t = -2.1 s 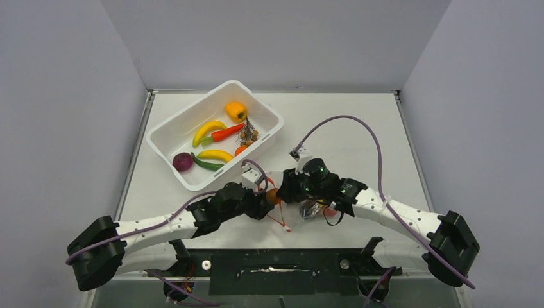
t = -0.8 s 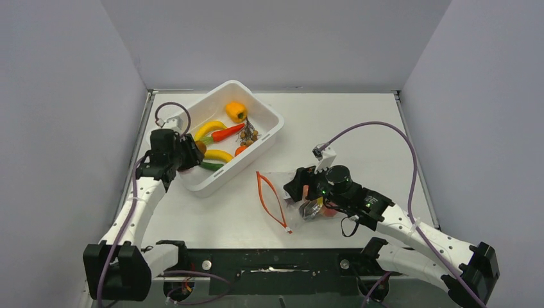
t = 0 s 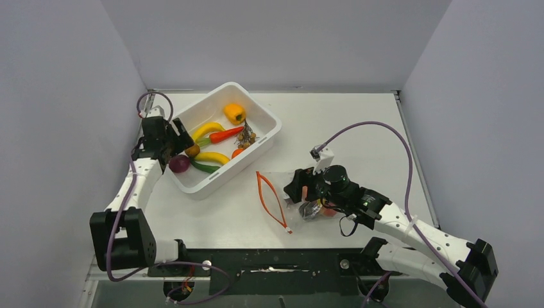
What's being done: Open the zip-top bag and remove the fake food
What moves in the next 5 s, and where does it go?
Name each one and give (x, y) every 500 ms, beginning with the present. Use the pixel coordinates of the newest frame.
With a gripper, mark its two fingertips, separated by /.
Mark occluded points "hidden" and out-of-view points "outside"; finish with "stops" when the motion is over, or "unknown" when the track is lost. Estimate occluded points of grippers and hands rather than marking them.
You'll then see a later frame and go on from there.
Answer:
clear zip-top bag with orange zipper: (298, 199) (298, 199) (297, 197) (297, 196) (297, 196) (301, 196) (304, 195) (305, 194) stops
robot's left gripper: (175, 148)/(190, 140) (194, 144)/(207, 139) (203, 153)/(215, 149) (208, 157)/(219, 154) (236, 170)/(246, 170) (275, 196)/(284, 198) (282, 189)/(291, 188) (283, 197)/(294, 195) (289, 193)/(302, 192) (291, 194)/(303, 195) (287, 197)/(296, 198)
robot's right gripper: (286, 188)/(303, 182) (278, 193)/(293, 186) (270, 192)/(280, 186) (272, 194)/(276, 191) (282, 185)/(282, 185) (289, 182)/(289, 182) (292, 180)/(292, 180) (314, 177)/(327, 178) (336, 179)/(343, 182) (331, 185)/(337, 187) (331, 188)/(336, 190)

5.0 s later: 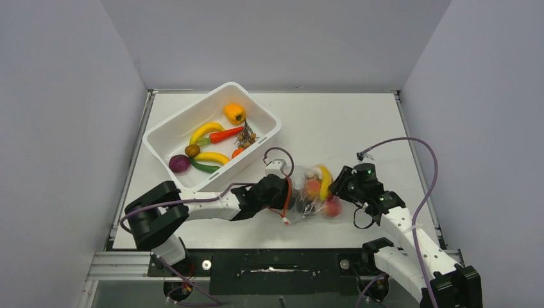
dark red plum: (296, 202) (288, 203) (288, 203) (287, 203) (285, 203) (285, 203) (285, 202) (284, 200) (281, 198) (278, 193) (260, 177)
robot's left gripper: (286, 198)/(295, 199) (278, 204)/(290, 207) (280, 204)/(295, 208) (279, 204)/(289, 207) (278, 203)/(288, 205) (278, 202)/(287, 205) (278, 202)/(287, 205) (277, 202)/(287, 204) (276, 196)/(286, 199) (273, 194)/(283, 197) (258, 180)/(268, 183)
robot's right gripper: (331, 188)/(336, 190) (331, 190)/(336, 192) (330, 191)/(336, 193) (327, 191)/(336, 194) (304, 186)/(315, 185) (281, 192)/(289, 188) (283, 189)/(286, 187) (289, 186)/(289, 185) (294, 187)/(294, 187) (297, 187)/(297, 187) (299, 187)/(299, 187)

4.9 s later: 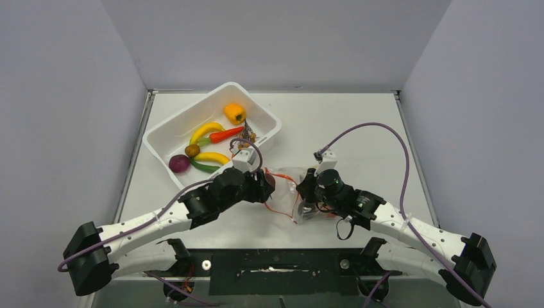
white plastic bin: (212, 137) (212, 137) (212, 137) (219, 148) stops
brown kiwi: (192, 151) hidden hidden hidden (200, 165) stops
dark red plum: (269, 183) (208, 140) (211, 159) (223, 167) (219, 142) (227, 132) stops
orange carrot: (223, 135) (223, 135) (223, 135) (227, 144) stops
yellow banana: (205, 130) (205, 130) (205, 130) (210, 139) (209, 141) stops
yellow banana: (212, 157) (212, 157) (212, 157) (224, 168) stops
green cucumber: (204, 167) (204, 167) (204, 167) (217, 179) stops
purple onion: (179, 163) hidden hidden (190, 179) stops
small orange: (239, 155) (239, 155) (239, 155) (248, 161) stops
brown longan bunch: (246, 136) (246, 136) (246, 136) (252, 143) stops
robot's left gripper: (261, 184)/(272, 186) (203, 145)/(215, 142) (205, 166)/(215, 162) (221, 177)/(230, 174) (213, 146)/(223, 143) (222, 137)/(232, 135) (216, 136)/(232, 132) (218, 134)/(230, 130) (228, 128)/(237, 125) (220, 127)/(232, 123) (238, 143)/(249, 142)

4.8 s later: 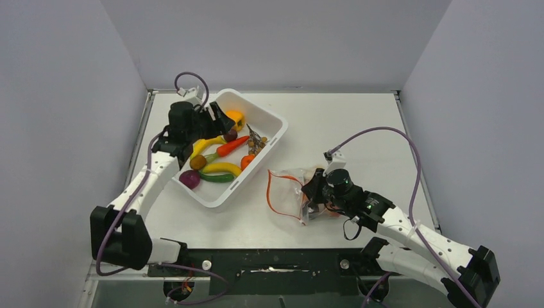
robot's left gripper: (221, 126)/(234, 123) (263, 166)/(271, 167) (286, 188)/(293, 189) (296, 188)/(306, 188) (292, 197)/(303, 197) (290, 203)/(304, 204) (294, 207)/(307, 207) (295, 207)/(307, 206) (289, 205)/(305, 203) (285, 206)/(301, 205) (287, 205)/(301, 204)
robot's right gripper: (304, 188)/(304, 188) (302, 185)/(302, 185) (306, 177)/(306, 177) (308, 176)/(308, 176) (329, 181)/(335, 183) (324, 199)/(327, 199) (323, 204)/(325, 205) (319, 206)/(320, 206) (322, 195)/(323, 196) (318, 205)/(320, 206) (318, 205)/(320, 206)

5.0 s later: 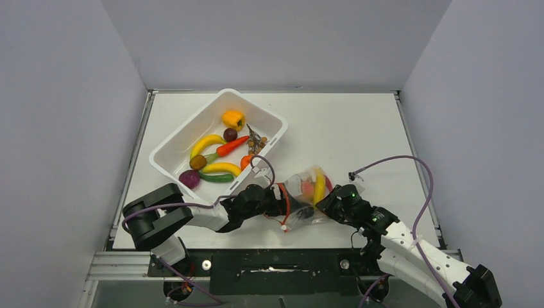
black round fruit: (305, 211) (302, 208) (301, 205) (300, 204) (297, 205) (293, 206) stops
robot's right gripper: (318, 205)/(320, 206) (313, 206)/(315, 207) (313, 204)/(315, 205) (313, 206)/(315, 207) (313, 206)/(315, 207) (309, 196)/(312, 197) (288, 196)/(295, 194) (284, 191)/(293, 189) (287, 193)/(291, 192) (293, 191)/(294, 191) (298, 191)/(298, 191)

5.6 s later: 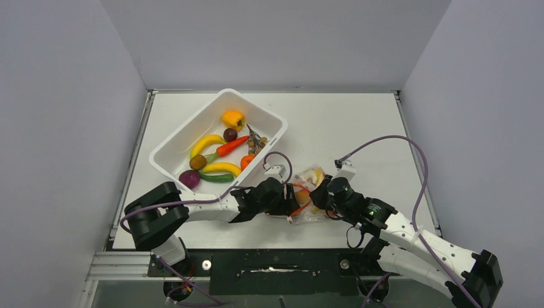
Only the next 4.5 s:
black round fruit: (292, 204) (296, 206) (293, 206) (286, 202) (264, 168) (221, 159) (206, 154) (205, 151) (204, 147) (211, 145)
robot's left gripper: (285, 207)/(298, 208) (289, 207)/(302, 208) (285, 205)/(298, 207) (277, 198)/(291, 200) (257, 165)/(269, 166) (212, 161)/(225, 156) (197, 157)/(210, 151) (196, 154)/(209, 149) (195, 150)/(209, 145) (193, 148)/(212, 144)

